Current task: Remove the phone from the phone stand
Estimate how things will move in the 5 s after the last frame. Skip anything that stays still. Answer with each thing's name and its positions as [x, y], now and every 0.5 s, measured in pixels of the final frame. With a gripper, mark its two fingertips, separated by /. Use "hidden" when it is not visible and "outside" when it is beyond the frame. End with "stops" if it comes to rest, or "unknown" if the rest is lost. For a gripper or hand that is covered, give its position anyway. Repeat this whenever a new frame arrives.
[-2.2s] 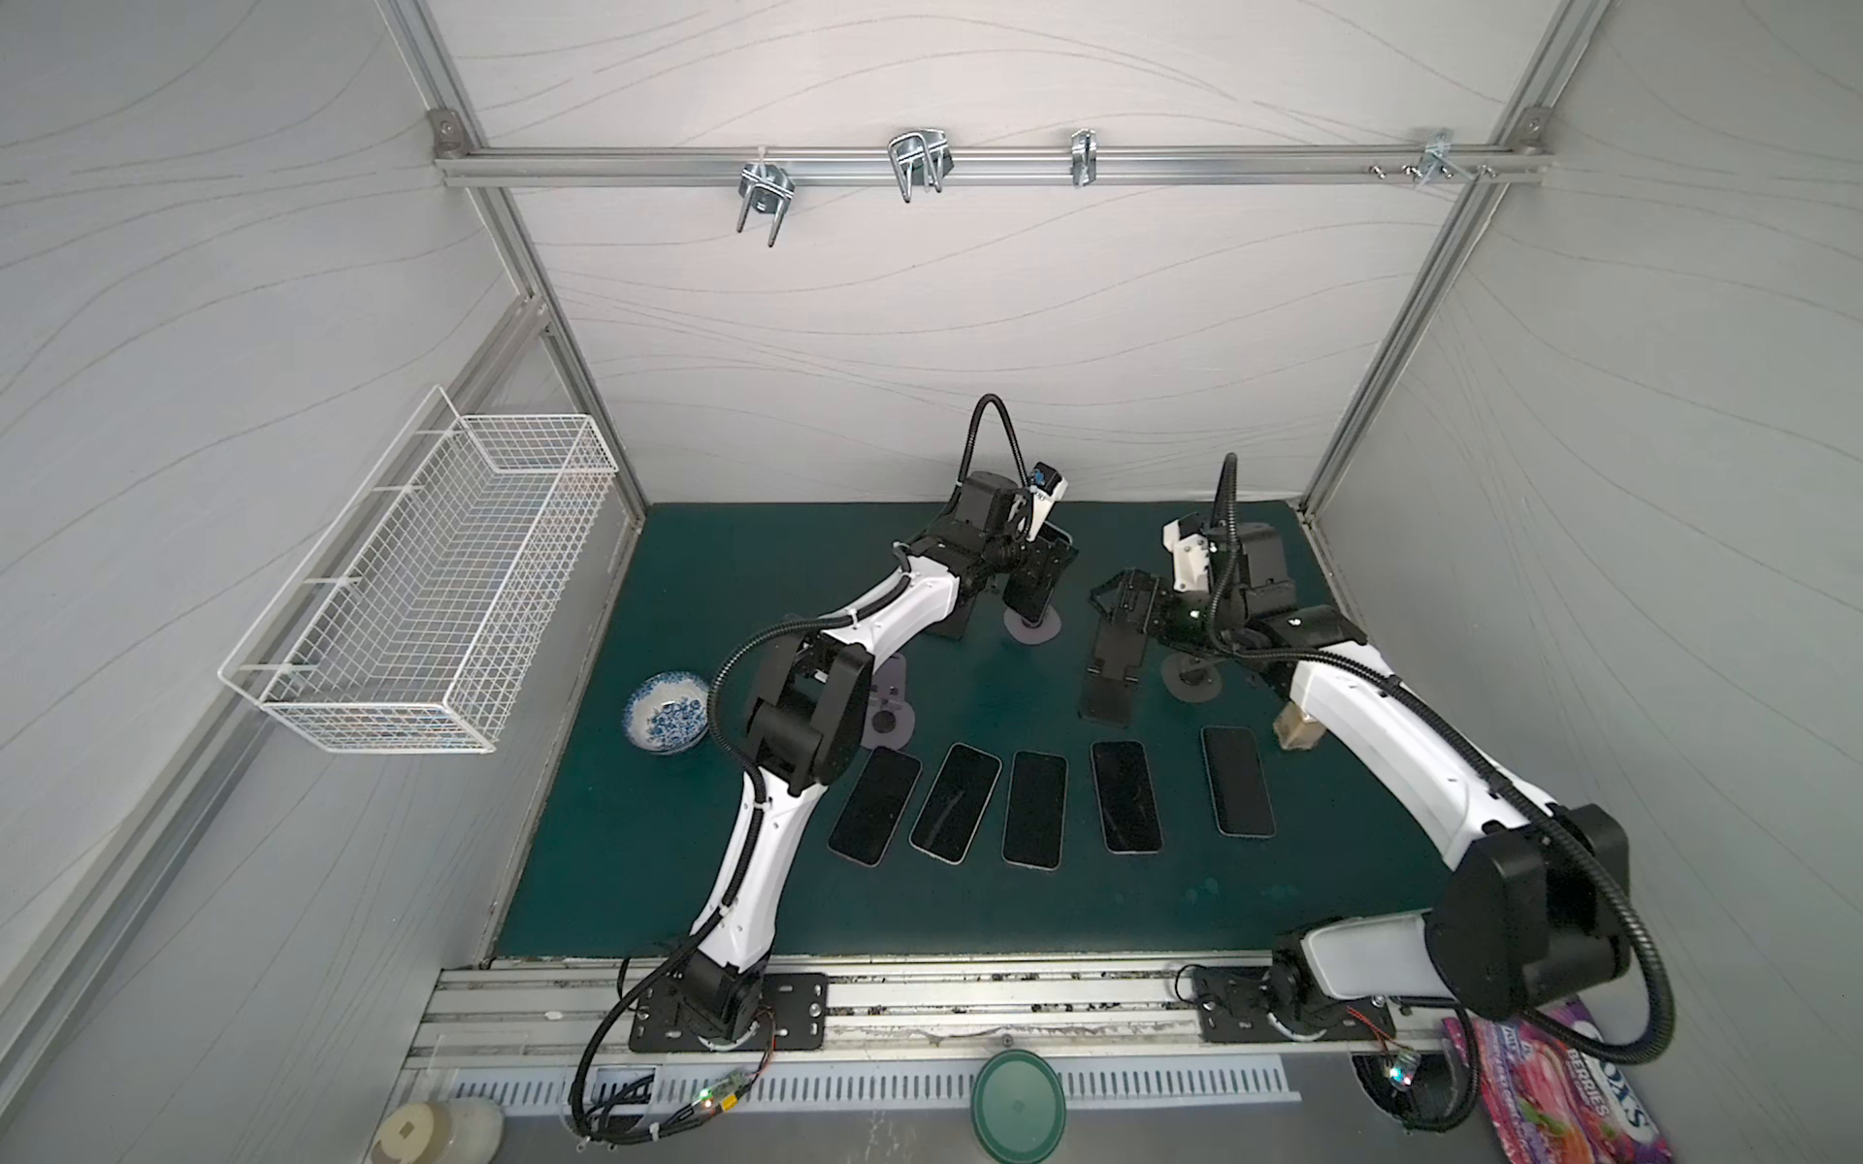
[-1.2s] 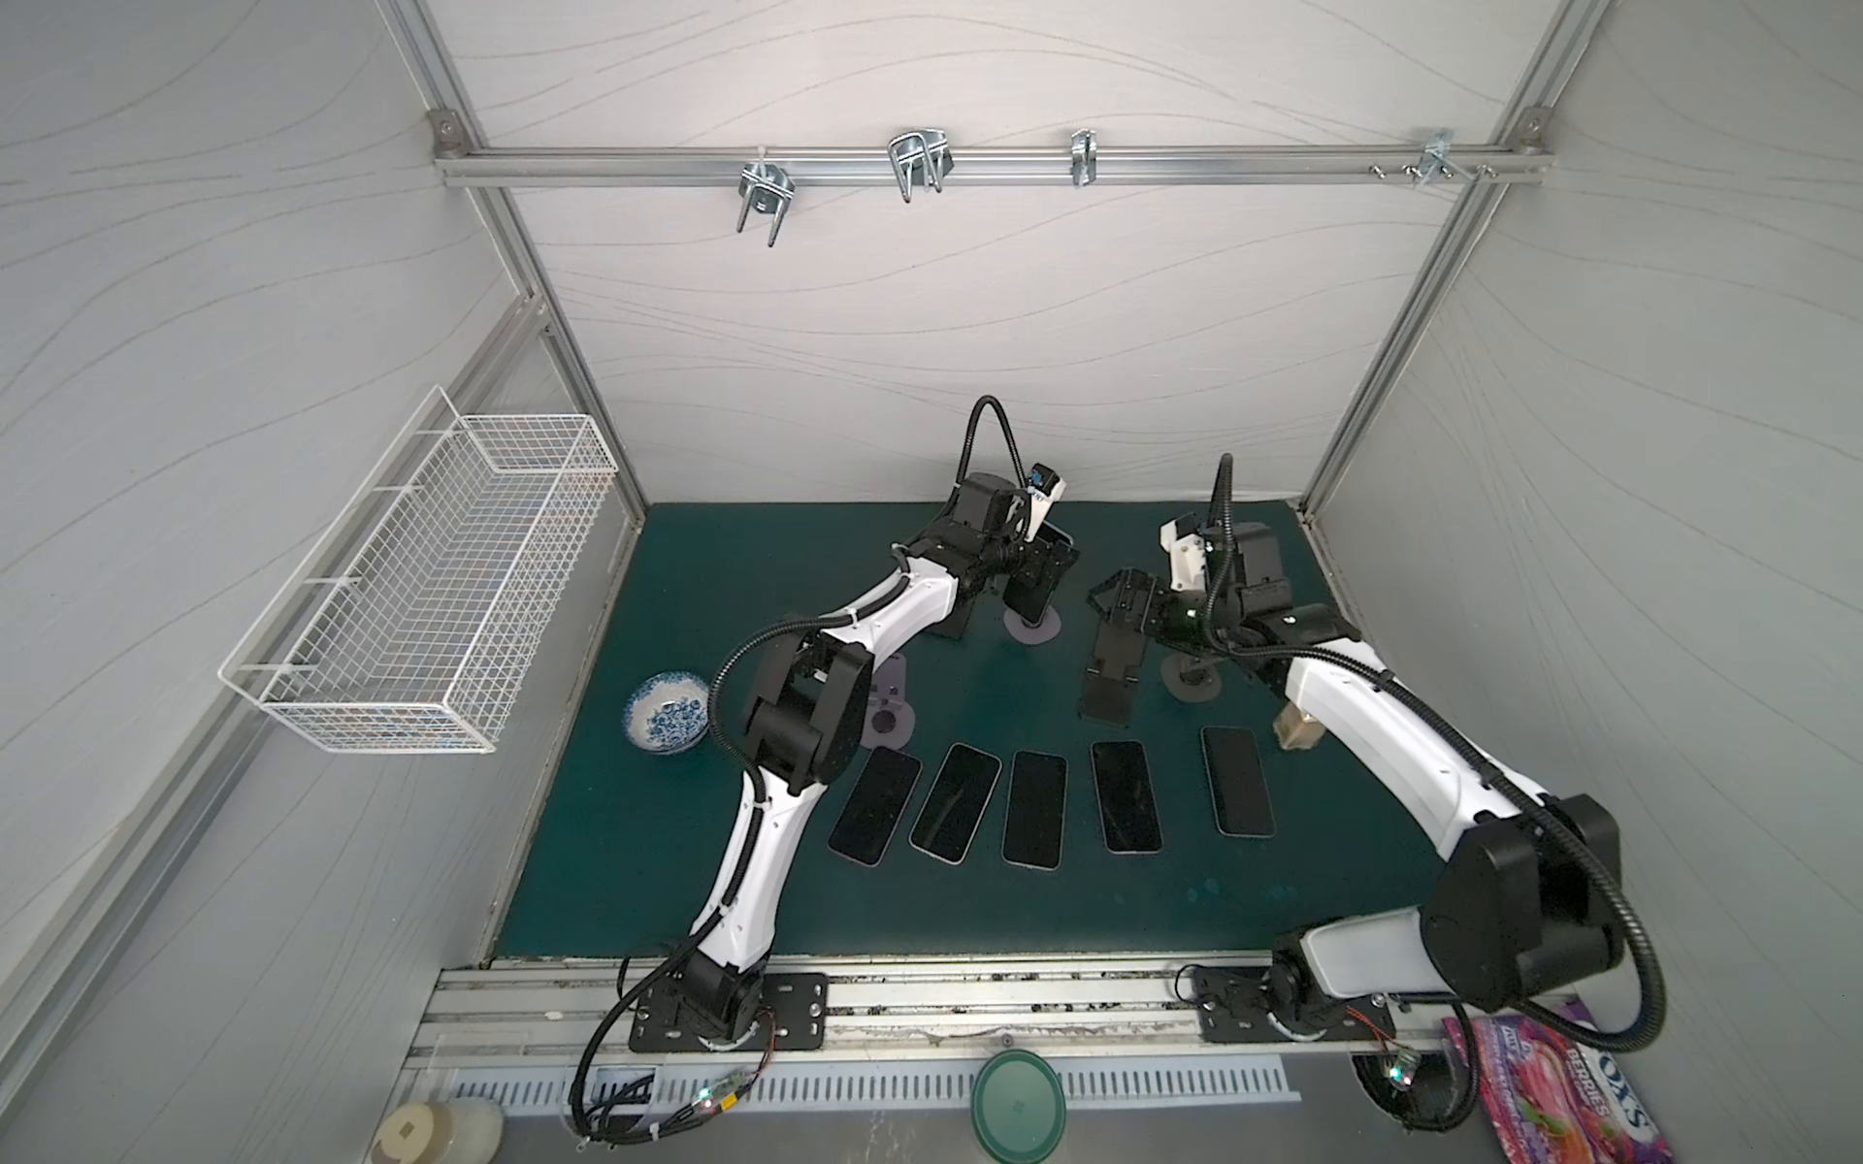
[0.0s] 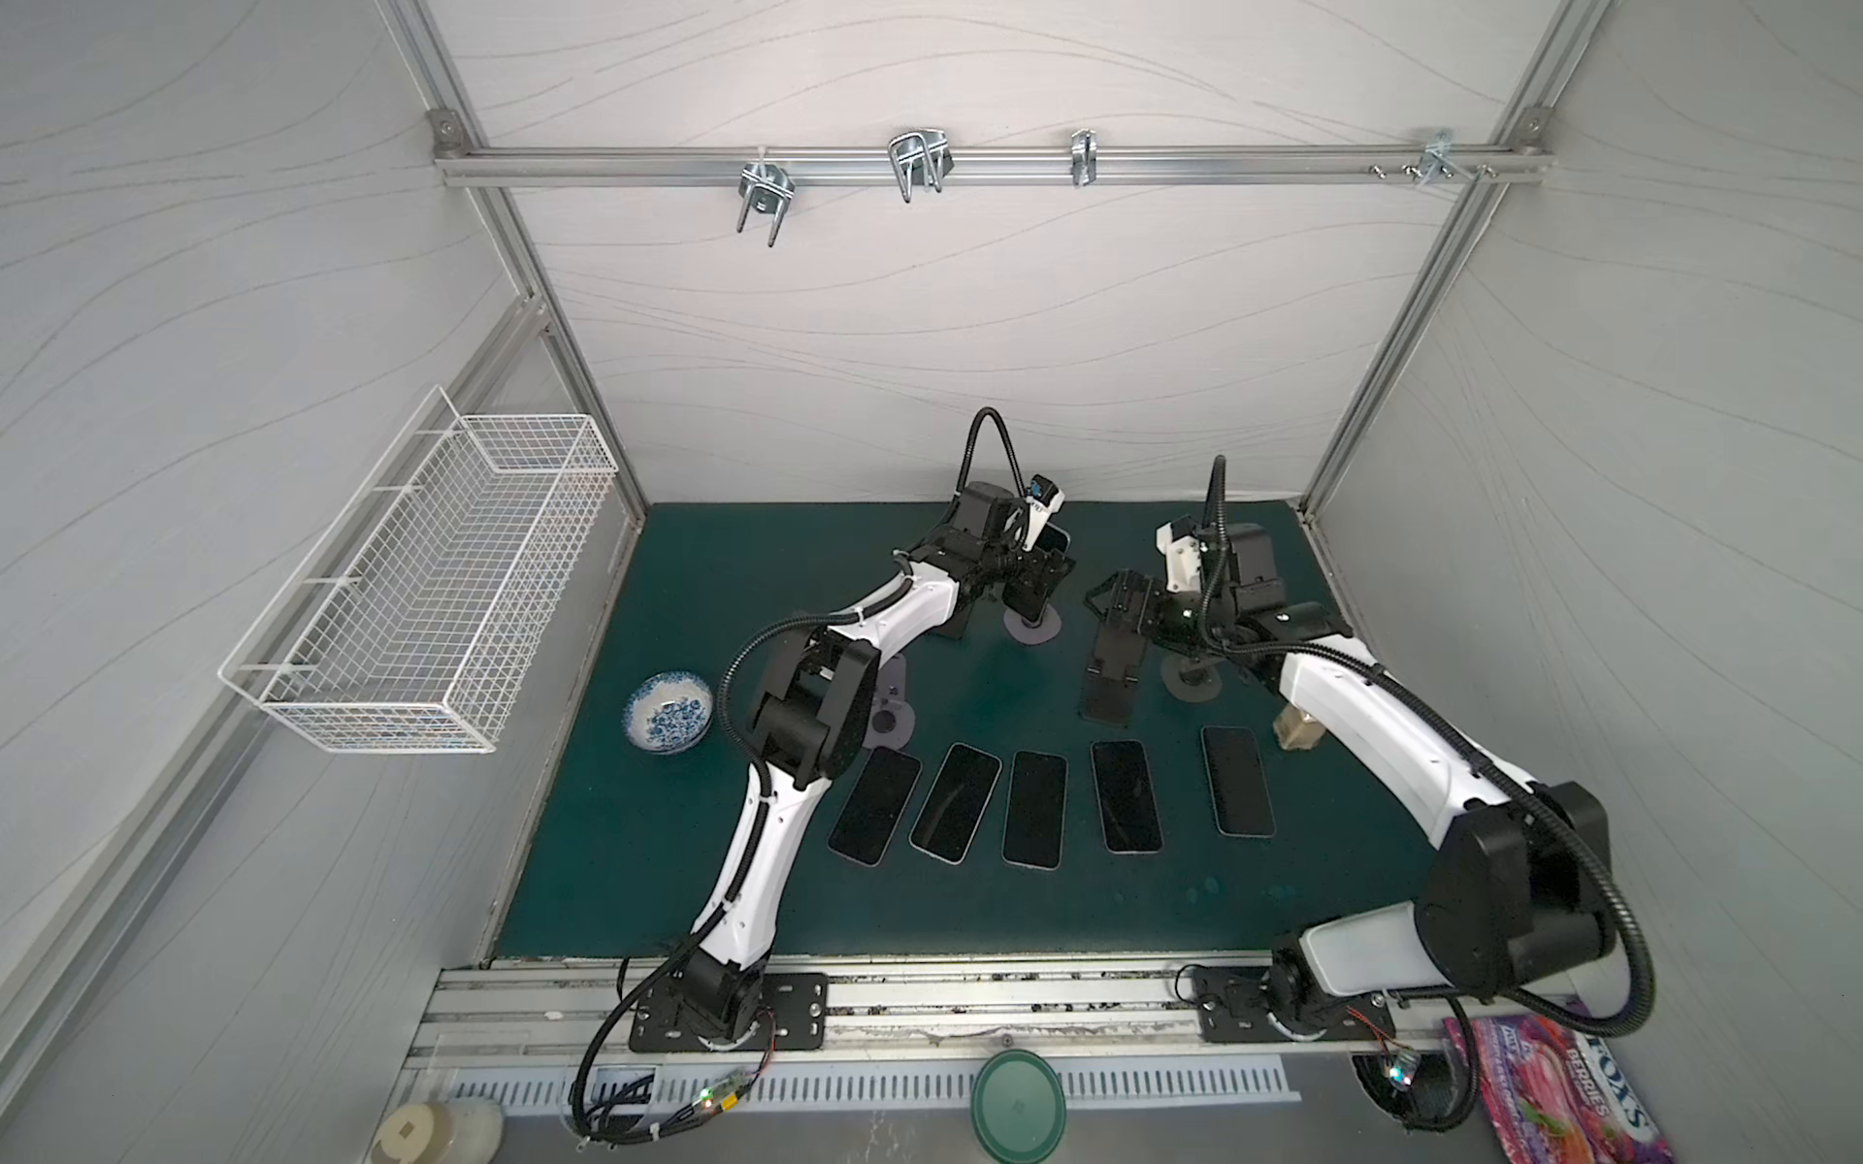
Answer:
black smartphone: [1036, 576] [1035, 574] [1026, 571] [992, 574] [957, 578] [885, 656] [825, 728] [791, 757] stops
left gripper: [1016, 573]/[1062, 582] [1015, 571]/[1061, 580] [1006, 568]/[1053, 577] [969, 573]/[1021, 582] [932, 577]/[988, 586] [856, 662]/[915, 671] [795, 731]/[857, 739] [757, 756]/[824, 762] stops
right gripper: [1086, 597]/[1103, 620] [1085, 597]/[1103, 620] [1077, 598]/[1097, 622] [1048, 607]/[1066, 632] [1019, 616]/[1034, 642] [971, 655]/[989, 682] [922, 703]/[943, 734] [893, 733]/[916, 762] [881, 742]/[904, 771] stops

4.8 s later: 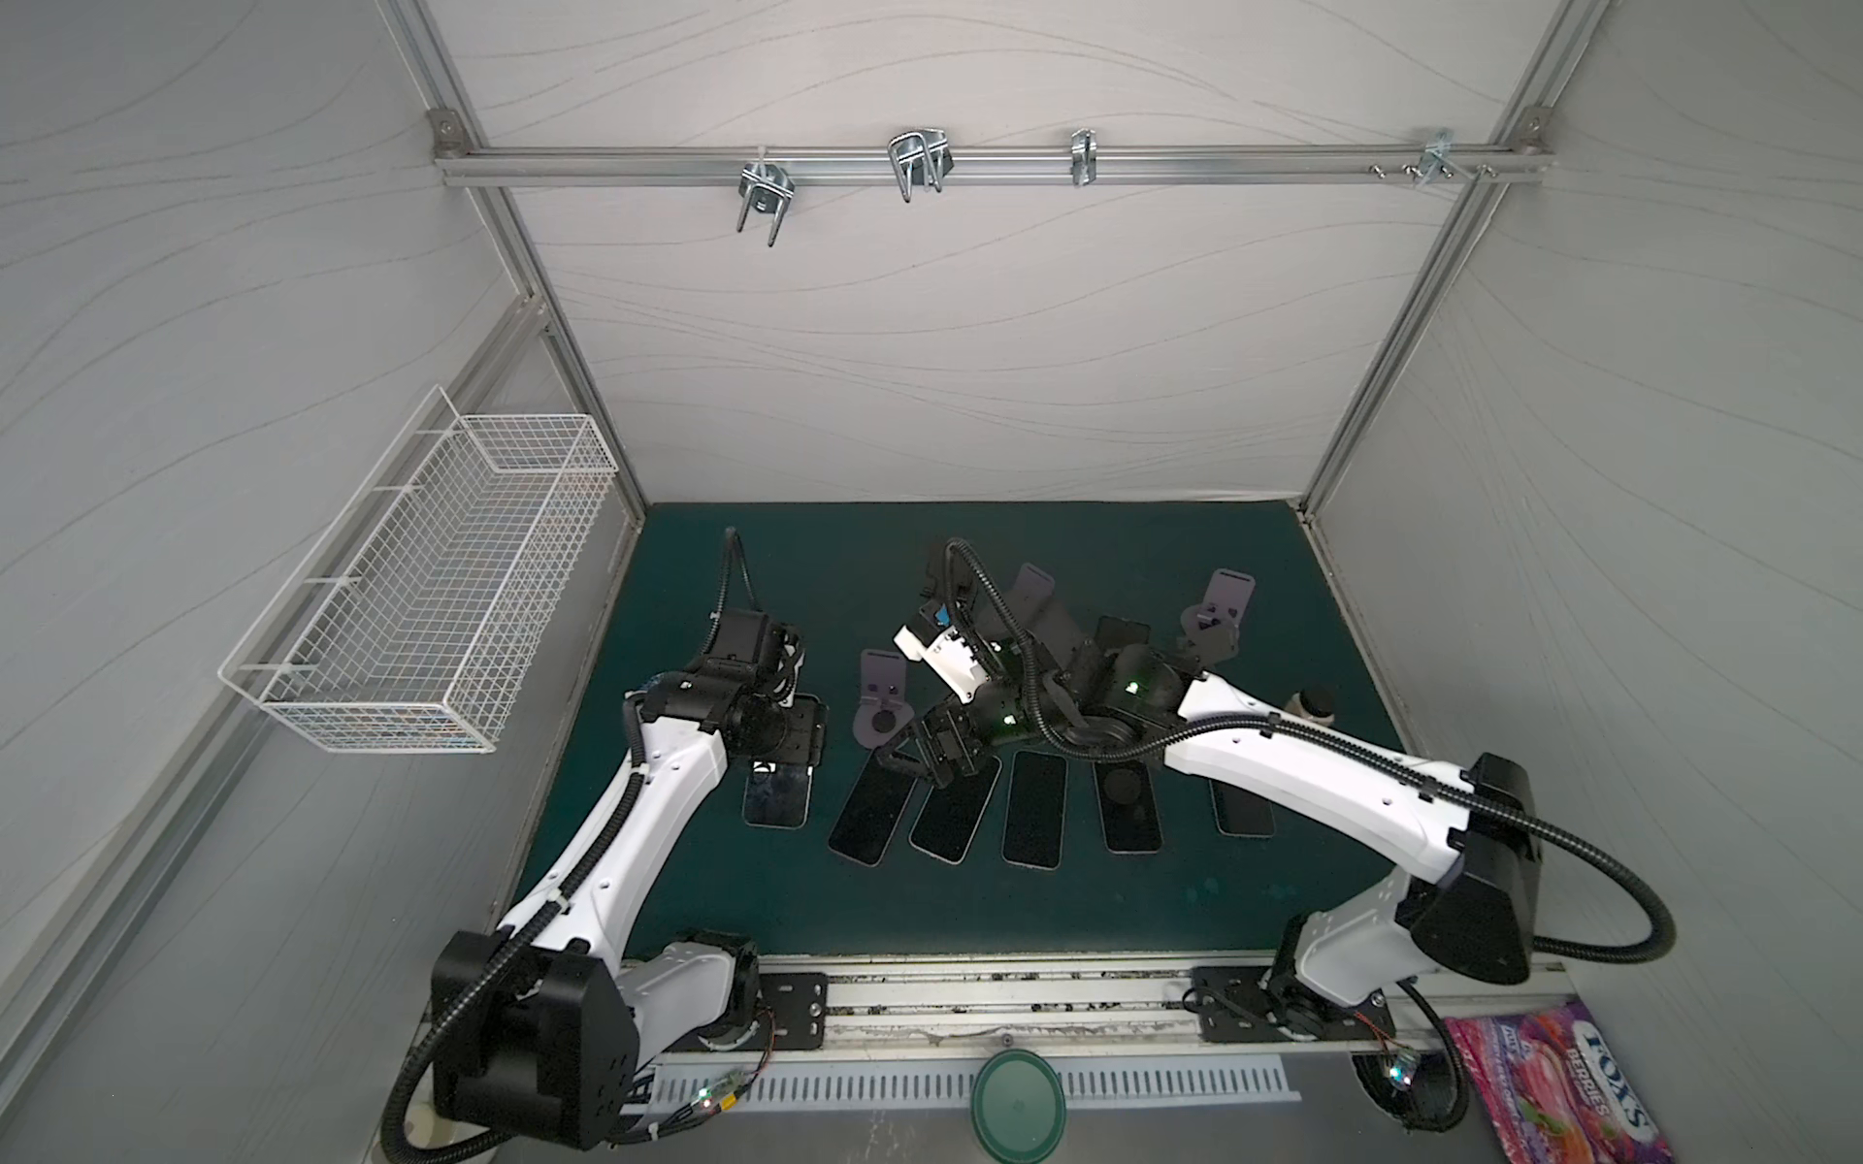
left gripper: [751, 748]/[818, 751] [760, 760]/[824, 766] [768, 767]/[829, 776] [768, 763]/[830, 772] [768, 760]/[830, 769] [764, 760]/[834, 768] [761, 754]/[834, 762] [757, 730]/[830, 739] [757, 693]/[812, 695] [742, 716]/[801, 716] [737, 734]/[798, 729]
right gripper: [876, 748]/[899, 774] [876, 745]/[899, 774] [876, 745]/[899, 774] [876, 745]/[899, 774] [876, 745]/[899, 774] [876, 745]/[899, 774] [878, 743]/[901, 772] [891, 733]/[914, 762] [984, 637]/[1004, 669] [1144, 655]/[1156, 684] [1165, 693]/[1171, 722]

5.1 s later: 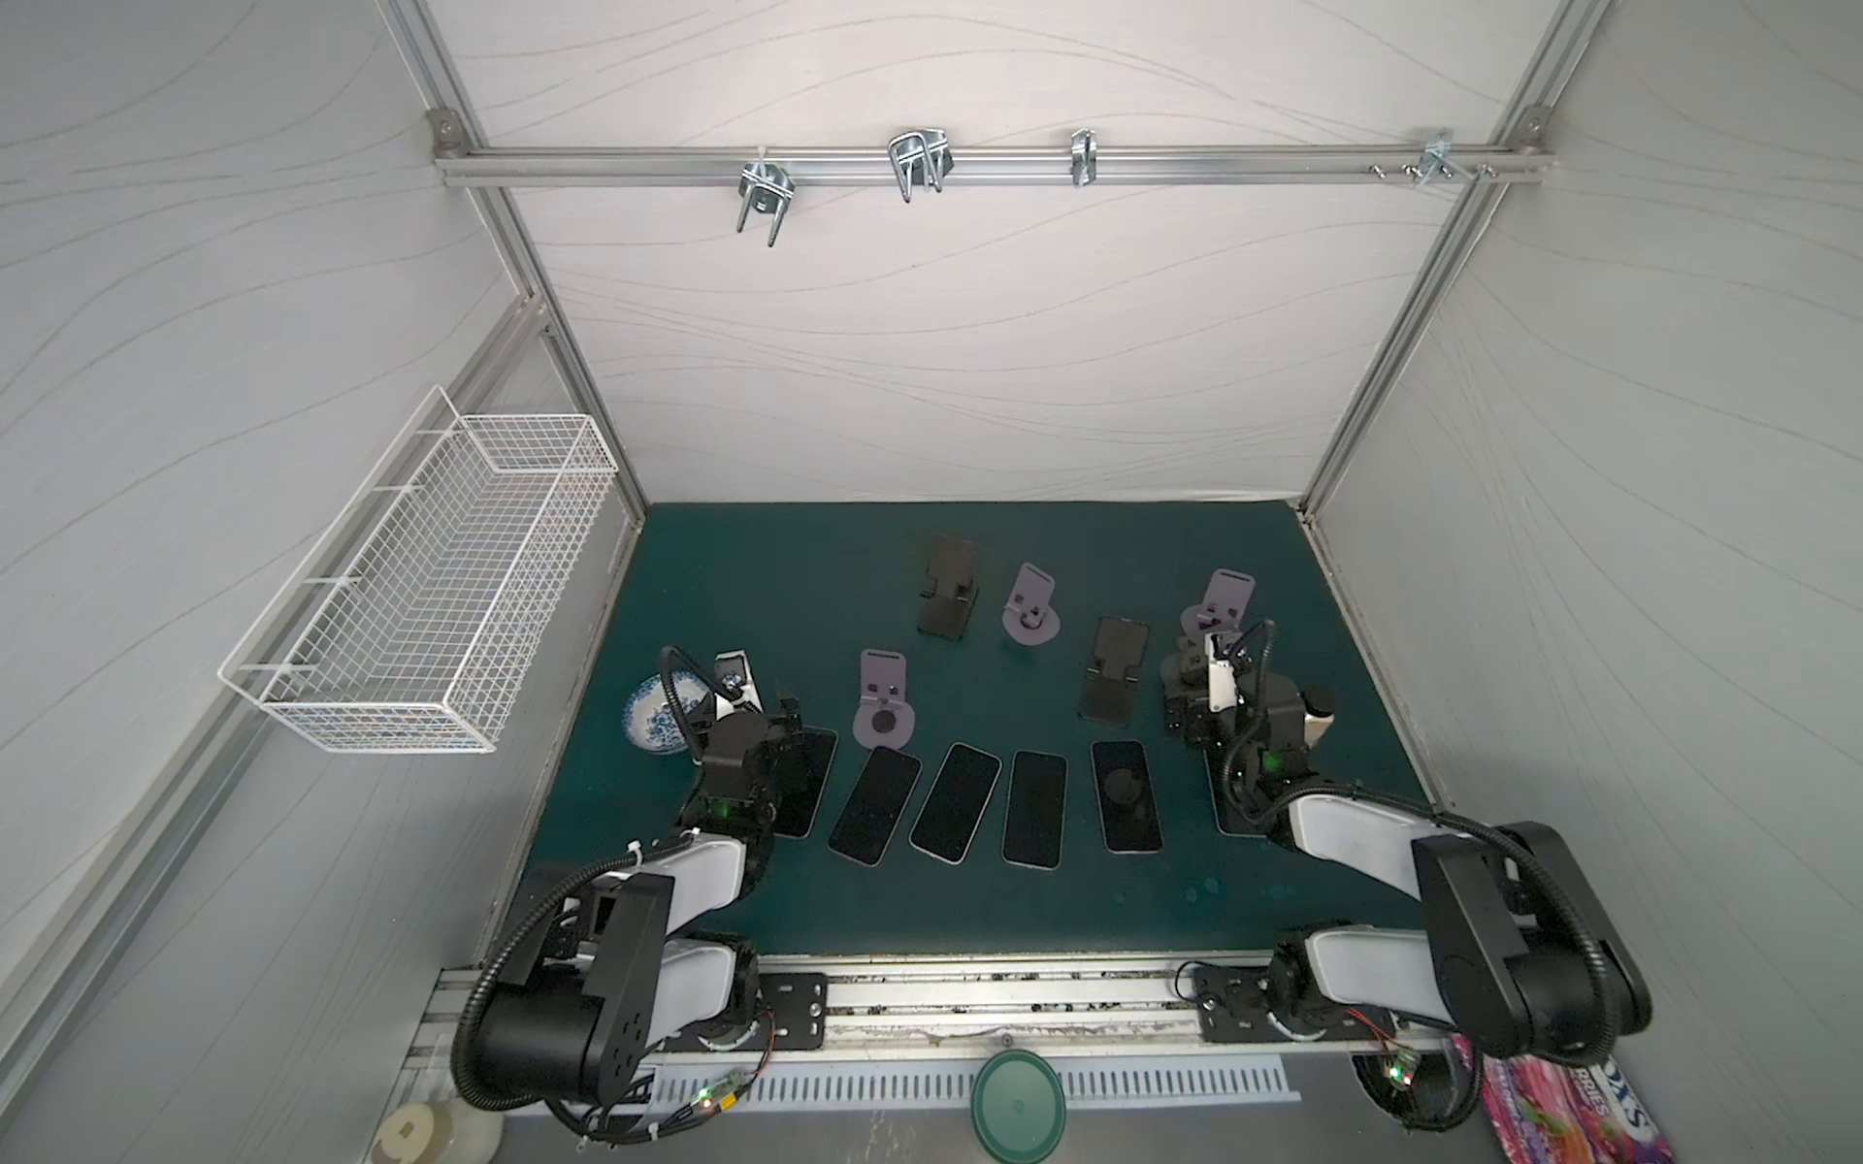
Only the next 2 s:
left gripper: [736, 736]/[798, 730] [739, 727]/[801, 722] [739, 681]/[795, 675] stops
right gripper: [1167, 698]/[1173, 727] [1182, 672]/[1196, 701] [1159, 661]/[1167, 690] stops

